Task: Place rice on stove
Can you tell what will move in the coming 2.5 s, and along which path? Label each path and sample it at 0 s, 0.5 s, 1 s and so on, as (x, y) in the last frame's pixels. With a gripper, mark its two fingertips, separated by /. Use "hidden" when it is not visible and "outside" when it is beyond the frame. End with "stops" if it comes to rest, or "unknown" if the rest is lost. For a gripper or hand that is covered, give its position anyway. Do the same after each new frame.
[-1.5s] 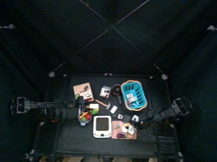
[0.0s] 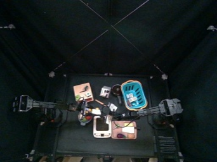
white and yellow rice box: (96, 112) (96, 112) (96, 112) (98, 115) (101, 118) (103, 121)
robot's left gripper: (96, 109)/(95, 116) (96, 109)/(95, 116) (96, 109)/(95, 116) (96, 109)/(94, 117) (95, 108)/(93, 115) (92, 107)/(91, 115)
robot's right gripper: (99, 115)/(101, 108) (98, 116)/(100, 108) (97, 116)/(99, 109) (98, 116)/(100, 110) (100, 117)/(102, 111) (102, 125)/(106, 120)

